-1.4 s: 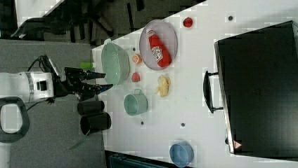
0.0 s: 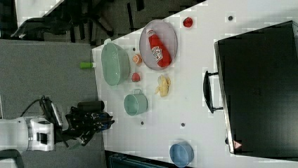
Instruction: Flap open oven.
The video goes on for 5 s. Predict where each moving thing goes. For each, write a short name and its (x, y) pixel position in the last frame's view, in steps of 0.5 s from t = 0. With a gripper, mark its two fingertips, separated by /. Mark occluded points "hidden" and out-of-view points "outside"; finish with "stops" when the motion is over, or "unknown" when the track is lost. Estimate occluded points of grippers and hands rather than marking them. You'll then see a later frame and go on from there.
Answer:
oven door with black handle: (223, 91) (223, 91) (223, 91) (223, 91) (223, 91) (223, 91) (219, 91) (215, 91) (212, 90) stops
robot gripper: (112, 117)/(115, 121) (134, 114)/(137, 118) (170, 105)/(174, 108) (198, 98)/(203, 100) (208, 96)/(209, 97) (217, 93)/(215, 95) (212, 92)/(210, 93) (206, 90)/(204, 92) (201, 91)/(199, 92) (202, 95)/(200, 96) (189, 92)/(187, 92)

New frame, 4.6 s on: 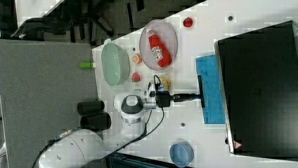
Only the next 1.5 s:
robot gripper: (202, 96)/(200, 97) (185, 91)/(182, 90) (157, 91)/(155, 88) (139, 92)/(137, 89)

